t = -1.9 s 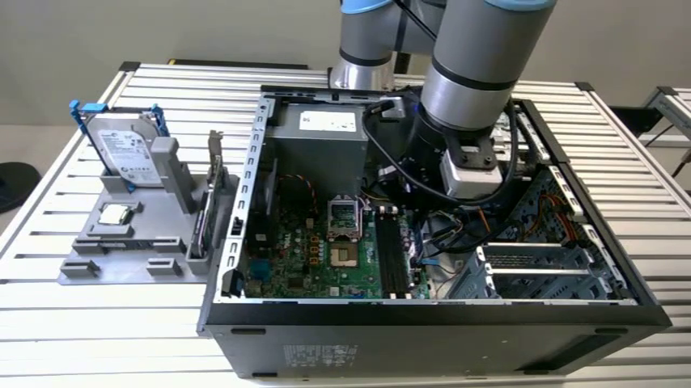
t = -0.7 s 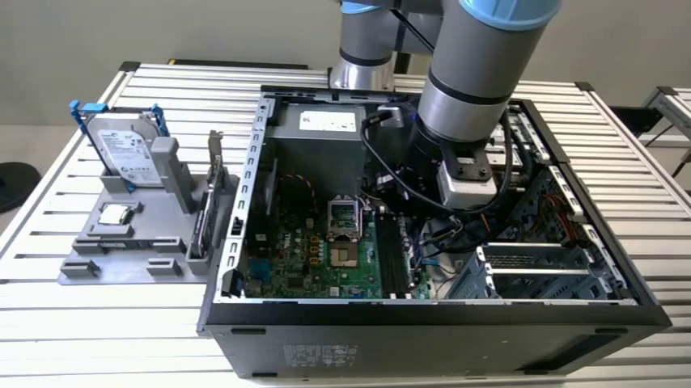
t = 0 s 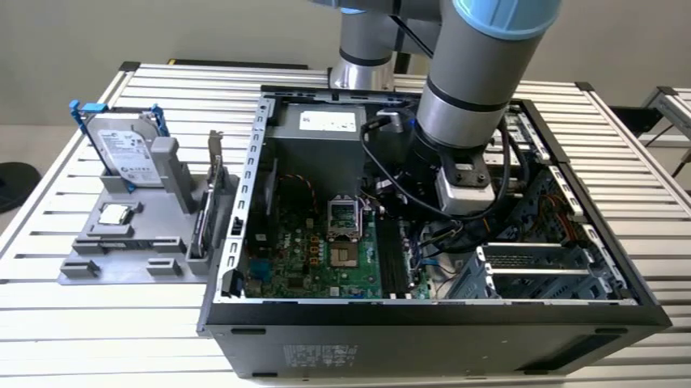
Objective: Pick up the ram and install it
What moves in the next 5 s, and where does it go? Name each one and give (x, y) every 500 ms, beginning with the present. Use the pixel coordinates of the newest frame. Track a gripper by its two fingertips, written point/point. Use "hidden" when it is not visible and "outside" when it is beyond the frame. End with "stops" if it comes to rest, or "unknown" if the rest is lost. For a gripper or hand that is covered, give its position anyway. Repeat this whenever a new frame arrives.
RAM stick: (413, 237) (412, 240) (411, 242) (410, 244) (409, 246) stops
gripper: (411, 233)/(411, 233) (410, 236)/(410, 236) (409, 240)/(409, 240) (408, 242)/(408, 242) (407, 244)/(407, 244) (406, 246)/(406, 246) stops

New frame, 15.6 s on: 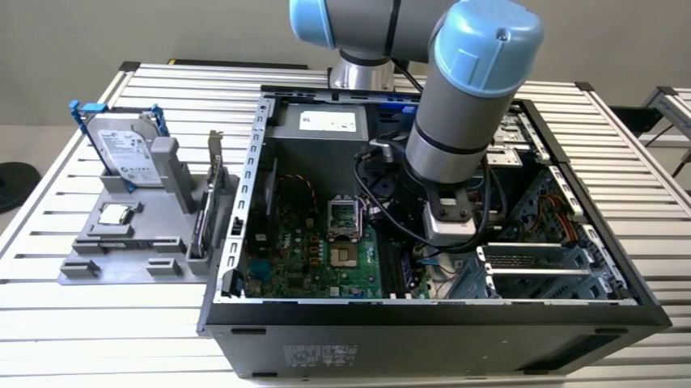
gripper: (403, 252)/(403, 252) (402, 252)/(402, 252) (402, 252)/(402, 252) (402, 252)/(402, 252) (375, 246)/(433, 248) stops

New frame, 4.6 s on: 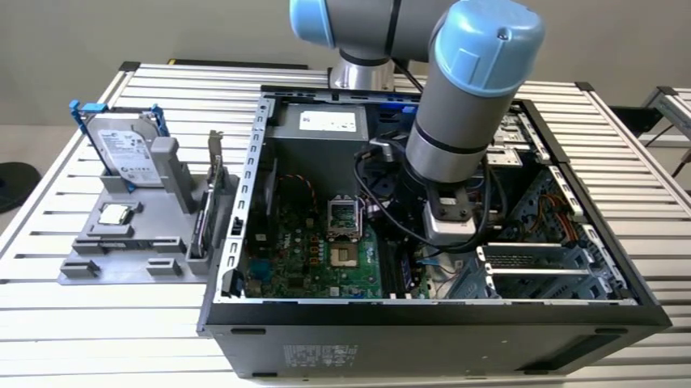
gripper: (375, 246)/(433, 248) (375, 244)/(434, 246) (376, 241)/(436, 243) (377, 238)/(437, 240) (375, 238)/(436, 240) (375, 238)/(436, 240) (377, 232)/(438, 234) (378, 225)/(442, 227) (379, 223)/(443, 225) (402, 228)/(416, 229) (409, 230)/(409, 230)

